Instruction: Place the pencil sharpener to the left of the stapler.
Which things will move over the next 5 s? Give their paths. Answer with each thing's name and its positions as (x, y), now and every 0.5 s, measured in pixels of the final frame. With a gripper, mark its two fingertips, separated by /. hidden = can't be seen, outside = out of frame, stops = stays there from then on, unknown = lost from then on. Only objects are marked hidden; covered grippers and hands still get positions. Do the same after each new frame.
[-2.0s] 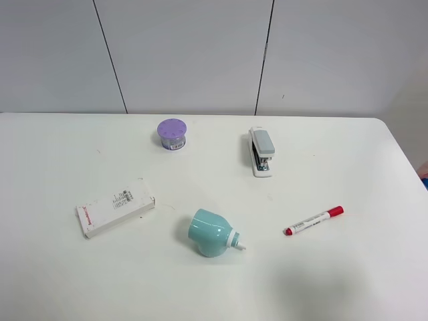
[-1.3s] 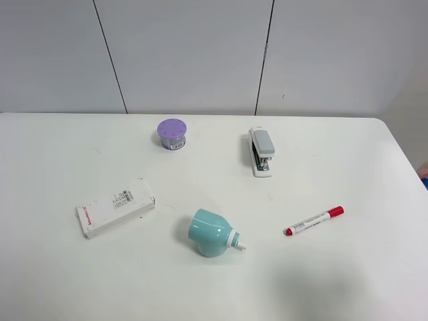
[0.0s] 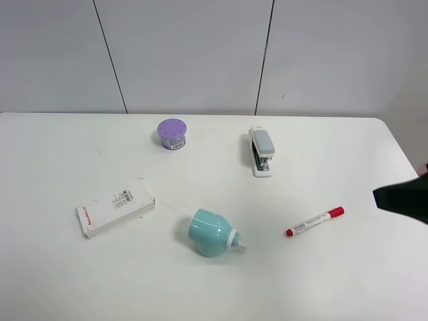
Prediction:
teal pencil sharpener: (213, 233) (213, 233) (213, 233) (213, 233) (213, 233) (213, 233) (213, 233) (215, 182) (236, 149) (230, 141) (216, 141)
black robot gripper: (378, 206)/(374, 192) (315, 222)/(315, 210) (251, 239)/(256, 229) (212, 254)/(216, 242) (201, 257)/(209, 238) (200, 260)/(211, 233) (199, 263)/(213, 228) (198, 202)/(215, 177) (221, 160)/(249, 146) (216, 148)/(246, 141) (203, 146)/(232, 143)

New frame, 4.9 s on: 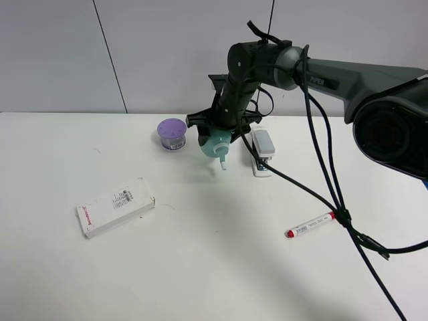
teal pencil sharpener: (215, 140) (221, 147) (225, 152) stops
black robot gripper: (202, 144)/(231, 142) (208, 152)/(237, 149) (211, 152)/(241, 150) (206, 132)/(241, 129) (200, 112)/(241, 107) (214, 97)/(256, 92) (308, 102)/(331, 99) (401, 111)/(408, 109) outside outside outside

